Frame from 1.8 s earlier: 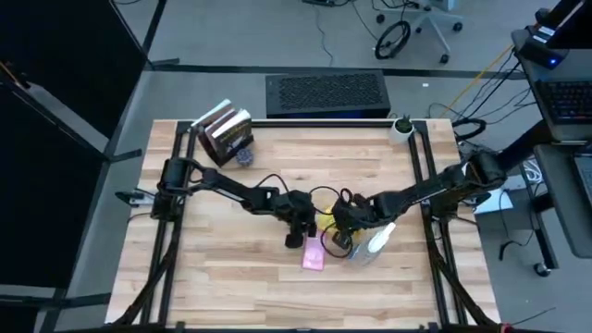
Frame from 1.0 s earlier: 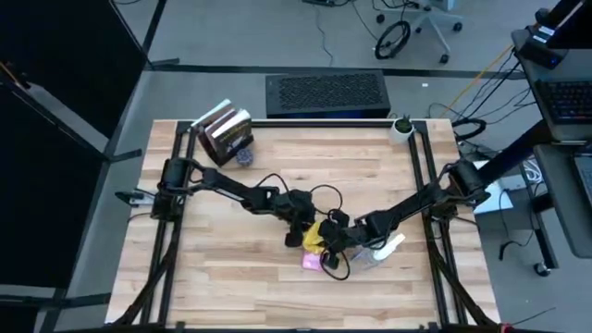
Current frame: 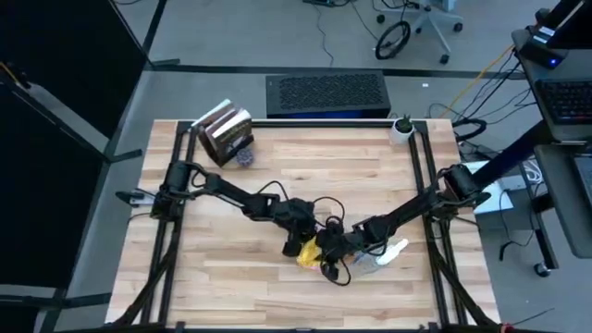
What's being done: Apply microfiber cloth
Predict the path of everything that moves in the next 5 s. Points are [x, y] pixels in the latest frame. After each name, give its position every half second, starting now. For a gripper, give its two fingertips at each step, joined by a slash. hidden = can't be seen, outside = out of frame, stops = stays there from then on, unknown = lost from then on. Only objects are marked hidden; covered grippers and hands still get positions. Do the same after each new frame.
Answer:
yellow microfiber cloth: [314, 253] [313, 250] [309, 252] [306, 254] [309, 261] [309, 256] [315, 267] [321, 258] [327, 248] [324, 251] [320, 251]
right gripper: [314, 258]/[313, 254] [314, 253]/[313, 250] [311, 255]/[310, 251] [307, 259]/[306, 255] [311, 267]/[310, 263] [312, 259]/[311, 256] [320, 270]/[318, 266] [325, 260]/[323, 257] [329, 251]/[328, 247] [327, 255]/[326, 251] [323, 255]/[322, 251]

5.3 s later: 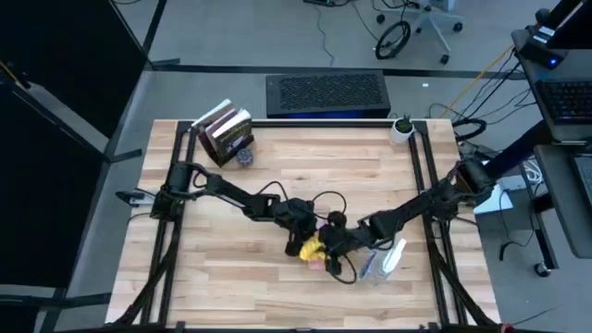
yellow microfiber cloth: [316, 248] [311, 258] [315, 275] [314, 274] [319, 273] [324, 272] [327, 254] [324, 226] [320, 221] [316, 216] [313, 218]
left gripper: [315, 237]/[319, 233] [316, 237]/[320, 233] [317, 237]/[321, 233] [317, 237]/[321, 232] [317, 237]/[321, 232] [317, 237]/[321, 232] [314, 235]/[318, 230] [309, 236]/[311, 231] [312, 241]/[315, 237] [315, 247]/[318, 243] [316, 250]/[319, 247]
right gripper: [319, 251]/[318, 247] [314, 264]/[313, 260] [322, 278]/[320, 275] [323, 277]/[321, 273] [327, 276]/[325, 272] [331, 274]/[329, 271] [332, 257]/[331, 253] [326, 230]/[326, 226] [321, 226]/[321, 222] [316, 223]/[316, 219] [312, 224]/[311, 221]

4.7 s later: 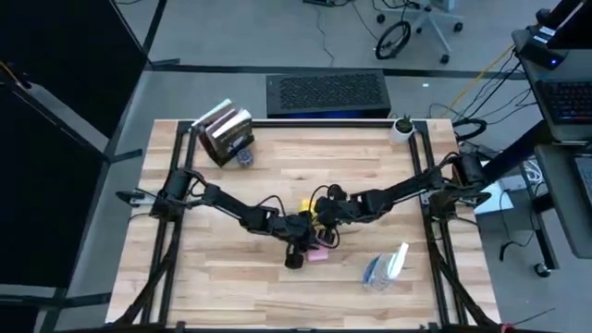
yellow microfiber cloth: [314, 214] [313, 220] [312, 216] [311, 213] [327, 201] [335, 202] [350, 214] [341, 208] [339, 212] [339, 219] [341, 220]
left gripper: [316, 249]/[319, 245] [315, 252]/[318, 248] [315, 253]/[319, 247] [315, 250]/[319, 244] [317, 249]/[320, 242] [311, 238]/[314, 229] [297, 226]/[298, 218] [292, 228]/[293, 221] [294, 232]/[295, 224] stops
right gripper: [314, 221]/[314, 217] [311, 227]/[310, 223] [313, 224]/[312, 220] [310, 220]/[309, 217] [328, 204]/[327, 201] [337, 206]/[336, 203] [350, 216]/[349, 212] [339, 216]/[339, 213] [335, 223]/[334, 219] [339, 224]/[337, 220] [344, 224]/[341, 217]

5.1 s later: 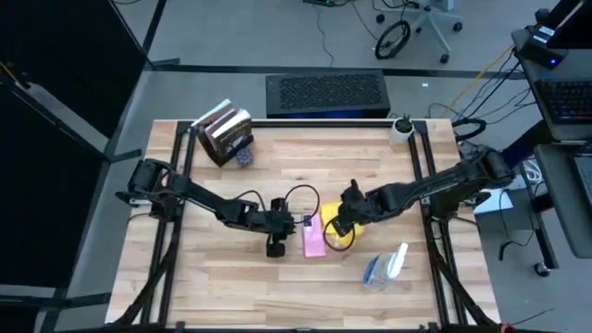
yellow microfiber cloth: [341, 220] [341, 222] [356, 208] [371, 194] stops
smartphone in pink case: [313, 235] [313, 235] [313, 235] [313, 235] [313, 235] [314, 236] [316, 236] [317, 224] [315, 220] [315, 224] [315, 230]
left gripper: [295, 233]/[296, 225] [295, 233]/[296, 225] [295, 233]/[296, 225] [295, 233]/[296, 225] [300, 234]/[302, 225] [306, 235]/[308, 226] [306, 236]/[308, 226] [298, 232]/[300, 223] [292, 230]/[294, 222] stops
right gripper: [345, 224]/[341, 216] [339, 232]/[335, 225] [331, 238]/[328, 226] [323, 243]/[321, 227] [317, 242]/[316, 227] [311, 240]/[310, 227] [312, 239]/[311, 228] [314, 226]/[314, 220] [312, 223]/[312, 218] [311, 228]/[311, 220] [311, 235]/[311, 223]

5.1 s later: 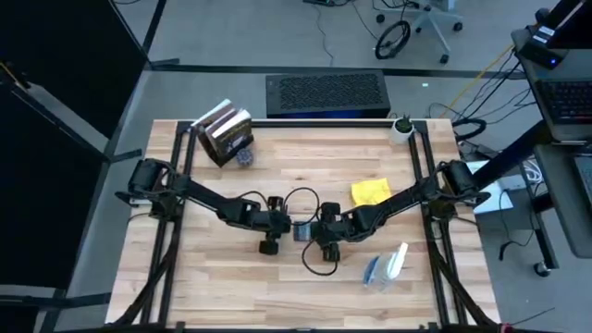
yellow microfiber cloth: [371, 194] [374, 199] [374, 203] [364, 204] [354, 205] [325, 218] [319, 226] [321, 227] [322, 226] [327, 223] [331, 225]
smartphone in pink case: [315, 231] [315, 232] [315, 232] [316, 232] [316, 232] [316, 232] [319, 232] [325, 232] stops
left gripper: [289, 231]/[290, 223] [289, 231]/[290, 223] [289, 231]/[291, 223] [293, 233]/[295, 225] [297, 234]/[299, 226] [298, 234]/[300, 227] [298, 233]/[300, 226] [299, 231]/[300, 224] [305, 233]/[306, 227] [320, 241]/[321, 238] [320, 241]/[321, 237]
right gripper: [311, 237]/[311, 224] [345, 218]/[344, 210] [370, 203]/[368, 199] [362, 206]/[361, 202] [354, 209]/[353, 205] [325, 221]/[324, 218] [317, 229]/[316, 226] [320, 230]/[319, 227] [321, 229]/[320, 226] [327, 227]/[327, 223] [333, 228]/[332, 224]

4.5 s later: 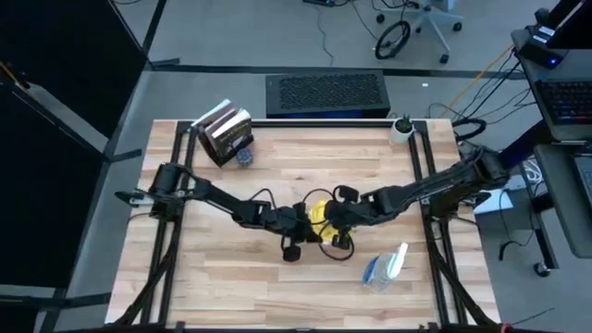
yellow microfiber cloth: [327, 223] [331, 225] [336, 226] [328, 229] [354, 230] [333, 224] [354, 227] [345, 239] [341, 237] [336, 229] [323, 225]
smartphone in pink case: [325, 232] [325, 232] [325, 232] [325, 232] [325, 233] [325, 233] [325, 234] [324, 235] [323, 237] [321, 241] [319, 245]
left gripper: [320, 241]/[321, 238] [320, 241]/[321, 237] [320, 240]/[321, 236] [317, 238]/[318, 234] [311, 236]/[313, 232] [314, 240]/[315, 235] [312, 238]/[313, 233] [312, 221]/[314, 217] [309, 225]/[312, 221] [308, 236]/[310, 232] [310, 239]/[312, 234]
right gripper: [327, 227]/[327, 223] [333, 228]/[332, 224] [339, 229]/[338, 225] [330, 233]/[329, 229] [353, 236]/[351, 232] [335, 229]/[334, 226] [352, 233]/[351, 229] [346, 244]/[345, 240] [343, 242]/[342, 238] [338, 233]/[337, 229] [328, 226]/[328, 222]

